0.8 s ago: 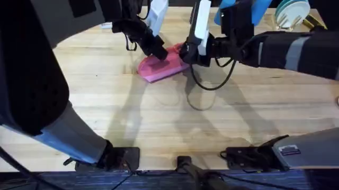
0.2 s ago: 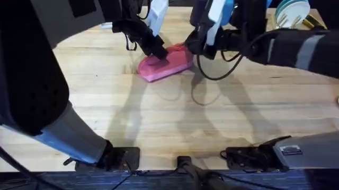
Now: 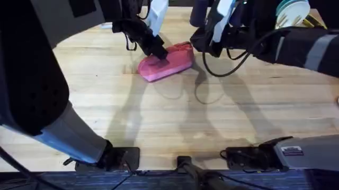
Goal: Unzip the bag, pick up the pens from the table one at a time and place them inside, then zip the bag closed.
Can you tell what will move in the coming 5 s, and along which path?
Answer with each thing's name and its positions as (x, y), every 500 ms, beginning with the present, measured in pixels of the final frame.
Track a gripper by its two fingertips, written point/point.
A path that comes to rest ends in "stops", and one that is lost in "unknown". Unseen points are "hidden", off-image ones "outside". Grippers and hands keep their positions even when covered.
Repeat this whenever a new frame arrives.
robot's right gripper: (190, 38)/(190, 38) (185, 49)/(194, 25) (182, 52)/(191, 28) (181, 59)/(188, 38) (179, 60)/(185, 41) (182, 49)/(182, 49) (186, 44)/(186, 44) (203, 43)/(203, 43) (203, 58)/(203, 58) (205, 56)/(209, 51) (211, 42)/(225, 24)

